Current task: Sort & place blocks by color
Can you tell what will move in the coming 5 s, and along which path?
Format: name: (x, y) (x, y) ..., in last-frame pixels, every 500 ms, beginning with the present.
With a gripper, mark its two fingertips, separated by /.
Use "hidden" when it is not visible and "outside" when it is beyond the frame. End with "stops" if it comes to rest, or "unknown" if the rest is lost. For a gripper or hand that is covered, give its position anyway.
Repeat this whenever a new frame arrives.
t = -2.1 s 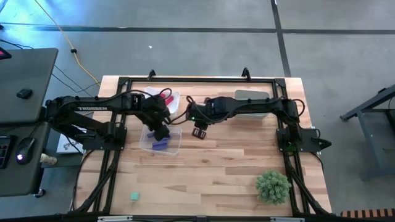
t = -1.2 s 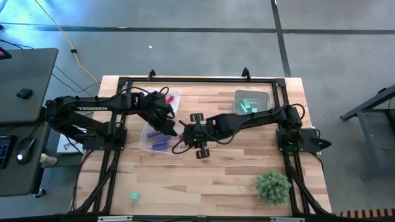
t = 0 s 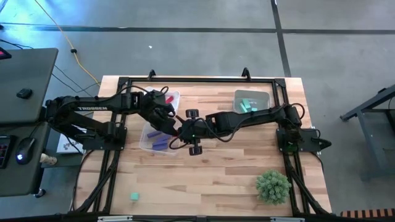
red block: hidden hidden (177, 126) (175, 115) (171, 101) (168, 99) (170, 100) (171, 99) (170, 103) (171, 107) (170, 107)
robot's left gripper: (175, 135)/(178, 136) (178, 134)/(178, 134) (178, 132)/(178, 133) (175, 119)/(175, 120) (165, 100)/(166, 101) (161, 98)/(162, 99) (162, 103)/(162, 104) (162, 101)/(164, 104) (160, 101)/(163, 105) (159, 100)/(162, 104) (155, 110)/(159, 113)
robot's right gripper: (183, 135)/(182, 129) (184, 134)/(183, 128) (185, 132)/(186, 122) (185, 123)/(189, 114) (185, 118)/(191, 110) (185, 113)/(192, 106) stops

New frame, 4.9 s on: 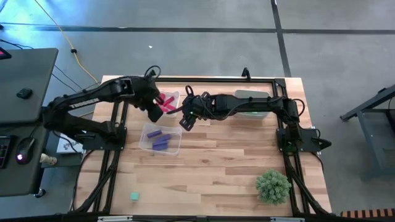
robot's left gripper: (157, 106)/(160, 110) (149, 125)/(153, 129) (145, 142)/(147, 147) (135, 160)/(137, 166) (135, 178)/(137, 184) (126, 185)/(129, 191) (122, 188)/(124, 194) (126, 195)/(126, 202) (130, 194)/(129, 201) (132, 193)/(132, 200) (134, 193)/(134, 199)
robot's right gripper: (185, 114)/(191, 107) (185, 116)/(190, 108) (188, 119)/(193, 111) stops

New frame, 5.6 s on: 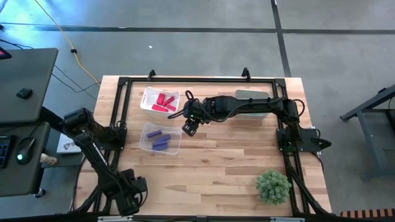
teal cube: hidden hidden hidden hidden hidden hidden hidden hidden (168, 159) (173, 138) (171, 118)
robot's left gripper: (134, 190)/(135, 201) (138, 187)/(141, 198) (137, 188)/(142, 196) (135, 188)/(141, 195) (135, 190)/(142, 197) (137, 192)/(140, 196) (142, 191)/(144, 195) (156, 181)/(157, 186) (168, 159)/(168, 164) (172, 137)/(173, 142) (171, 117)/(173, 122)
robot's right gripper: (188, 122)/(194, 114) (188, 122)/(194, 114) (188, 122)/(194, 114) (188, 122)/(194, 114) (189, 123)/(195, 115) (190, 123)/(196, 116) (190, 124)/(196, 117) (187, 133)/(192, 125) (180, 132)/(185, 127) (177, 131)/(180, 126) (175, 116)/(176, 114)

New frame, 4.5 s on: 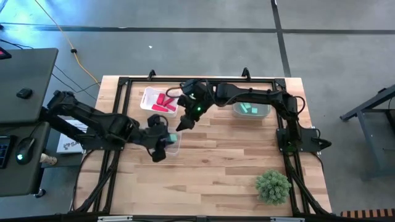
teal cube: (173, 138) (171, 118) (172, 105) (173, 99) (176, 98) (176, 98) (176, 97) (175, 97) (175, 96) (175, 95) hidden
robot's left gripper: (172, 137)/(173, 142) (171, 117)/(173, 122) (173, 102)/(175, 107) (173, 95)/(176, 100) (177, 94)/(180, 99) (177, 93)/(180, 99) (177, 92)/(179, 97) (176, 91)/(179, 96) (176, 90)/(179, 97) (173, 88)/(177, 98) (169, 87)/(173, 96)
robot's right gripper: (177, 131)/(180, 126) (175, 116)/(176, 114) (174, 103)/(175, 102) (175, 99)/(176, 99) (173, 97)/(174, 98) (174, 97)/(174, 97) (173, 98)/(174, 98) (173, 98)/(174, 98) (171, 97)/(172, 97) (176, 95)/(178, 94) (196, 94)/(200, 93)

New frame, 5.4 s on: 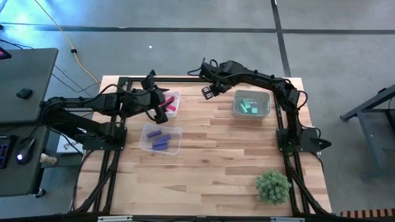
robot's left gripper: (169, 90)/(173, 100) (169, 91)/(173, 101) (169, 91)/(173, 101) (169, 92)/(173, 101) (170, 92)/(173, 102) (171, 99)/(174, 108) (160, 99)/(162, 109) (153, 106)/(154, 115) (148, 109)/(149, 118) (152, 114)/(153, 123) (154, 121)/(155, 127)
robot's right gripper: (216, 92)/(220, 90) (231, 91)/(236, 88) (241, 101)/(245, 98) (245, 107)/(248, 104) (243, 109)/(247, 104) (241, 105)/(247, 99) (219, 97)/(226, 92) (197, 87)/(204, 80) (193, 86)/(200, 79) (200, 78)/(208, 71) (236, 65)/(245, 58)

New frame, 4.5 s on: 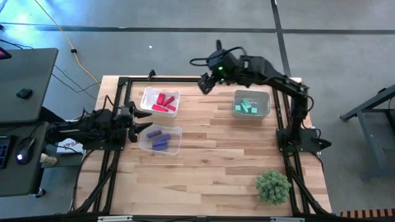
robot's right gripper: (200, 78)/(208, 71) (236, 65)/(245, 58) (248, 81)/(255, 74) (249, 101)/(253, 93) (251, 116)/(252, 108) (249, 123)/(249, 116) (245, 130)/(244, 123) (248, 129)/(248, 122) stops

